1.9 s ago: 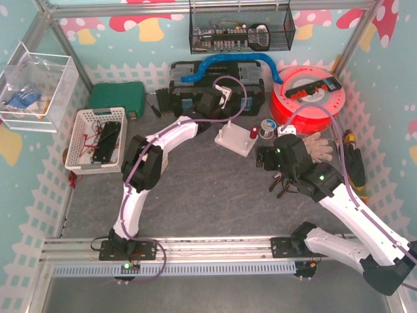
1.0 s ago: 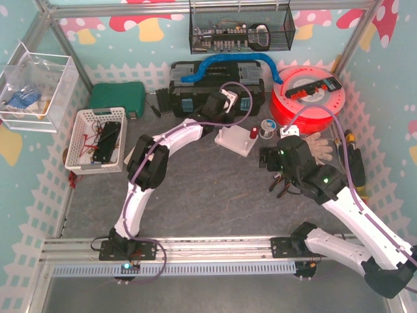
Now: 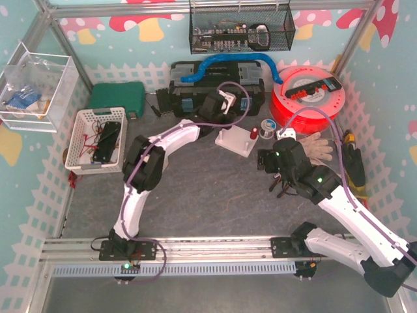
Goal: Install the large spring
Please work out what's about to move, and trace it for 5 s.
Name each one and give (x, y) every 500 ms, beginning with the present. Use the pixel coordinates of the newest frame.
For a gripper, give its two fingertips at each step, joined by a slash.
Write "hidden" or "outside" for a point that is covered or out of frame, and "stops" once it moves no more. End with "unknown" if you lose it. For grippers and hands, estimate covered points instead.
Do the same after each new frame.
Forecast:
large red spring: hidden (137, 166) (137, 166) (137, 166) hidden hidden (156, 152) stops
robot's left gripper: (226, 113)/(235, 117) (174, 110)/(182, 107) (144, 153)/(148, 148) (138, 168)/(143, 160) (140, 171)/(144, 168) (141, 167)/(142, 166) (134, 151)/(140, 147) (148, 148)/(152, 145) (152, 152)/(157, 148) stops
robot's right gripper: (259, 151)/(286, 149) (255, 160)/(281, 157) (251, 164)/(276, 160) (255, 163)/(280, 159) (255, 162)/(280, 159) (256, 162)/(281, 160) (257, 162)/(282, 160) (256, 157)/(281, 155) (258, 151)/(285, 150) stops

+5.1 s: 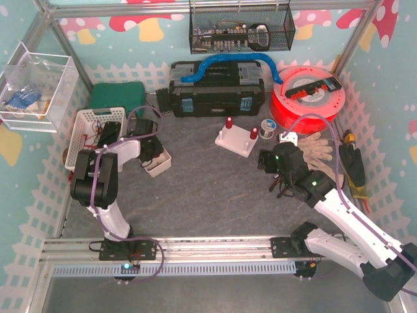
large red spring: (156, 152) hidden hidden hidden (214, 125) (219, 124) (231, 128) (243, 134) hidden hidden hidden
robot's left gripper: (152, 154)/(159, 150) (149, 150)/(155, 146) (153, 131)/(159, 129) (196, 125)/(202, 128) (214, 127)/(219, 132) (218, 126)/(222, 131) (209, 118)/(223, 131) (175, 122)/(197, 125) (151, 128)/(173, 123) (145, 133)/(166, 126) (146, 138)/(162, 132)
robot's right gripper: (261, 150)/(287, 151) (259, 152)/(284, 153) (245, 125)/(268, 125) (225, 112)/(238, 112) (213, 118)/(223, 118) (215, 125)/(220, 125) (224, 120)/(229, 120) (246, 139)/(252, 138) (245, 135)/(251, 135) (244, 139)/(250, 139) (239, 140)/(252, 138)

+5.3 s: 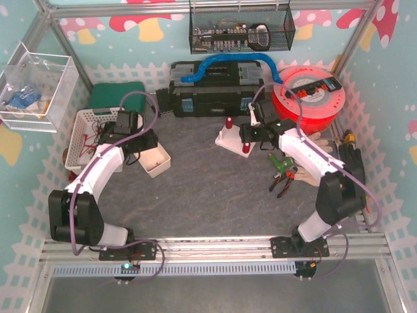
large red spring: (158, 167) (158, 167) (158, 167) (158, 165) (153, 164) hidden (138, 158) stops
robot's left gripper: (146, 142)/(157, 139) (134, 161)/(142, 155) (136, 159)/(139, 157) (137, 157)/(138, 156) (136, 167)/(137, 166) (138, 168)/(138, 165) (133, 153)/(138, 144) (138, 151)/(147, 149) (134, 152)/(145, 152) (136, 156)/(146, 156) (140, 154)/(146, 154)
robot's right gripper: (240, 133)/(256, 131) (244, 132)/(260, 130) (247, 136)/(263, 134) (248, 139)/(265, 137) (249, 138)/(266, 136) (250, 137)/(267, 135) (253, 137)/(271, 134) (254, 140)/(271, 138) (257, 139)/(275, 137) stops

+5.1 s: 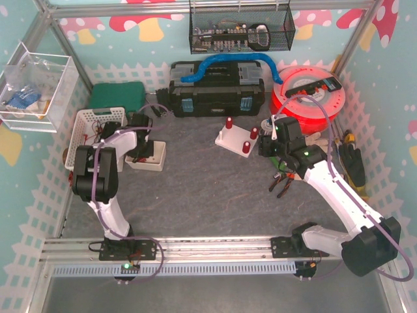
large red spring: (139, 159) (139, 159) (138, 159) (137, 158) (145, 146) (166, 126) (192, 118) (210, 110) (211, 110) (211, 112) (208, 112)
robot's left gripper: (141, 154)/(146, 154) (140, 144)/(149, 147) (140, 154)/(148, 160) (140, 157)/(144, 161) (147, 138)/(152, 140) (159, 113)/(163, 111) (198, 121)/(199, 115) (206, 110)/(207, 104) (206, 110)/(207, 104) (209, 112)/(210, 106) (181, 112)/(186, 91)
robot's right gripper: (259, 140)/(277, 139) (258, 141)/(276, 140) (258, 141)/(277, 138) (259, 141)/(277, 139) (257, 140)/(275, 137) (238, 122)/(253, 117) (209, 122)/(222, 110) (207, 123)/(216, 113) (207, 120)/(219, 109) (210, 115)/(214, 111) (209, 113)/(214, 110)

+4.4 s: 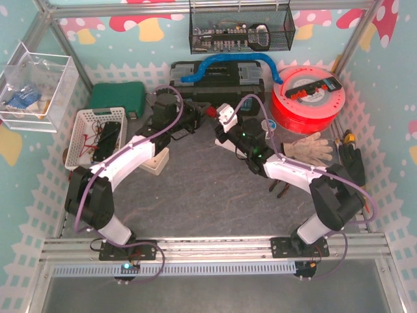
large red spring: (212, 112) (208, 112) hidden hidden hidden hidden (220, 135) stops
robot's left gripper: (209, 112)/(210, 106) (193, 115)/(197, 94) (163, 112)/(180, 100) (154, 108)/(175, 102) (152, 109)/(175, 104) (151, 108)/(174, 104) (151, 108)/(174, 104) (148, 111)/(171, 107) (134, 125)/(159, 122) (124, 149)/(148, 147) (128, 141)/(151, 141)
robot's right gripper: (208, 117)/(217, 109) (209, 116)/(213, 112) (217, 116)/(221, 114) (219, 124)/(224, 122) (220, 128)/(225, 126) (220, 132)/(225, 130) (217, 134)/(224, 131) (225, 123)/(240, 117) (261, 142)/(287, 134) (283, 139)/(308, 138) (283, 139)/(307, 139)

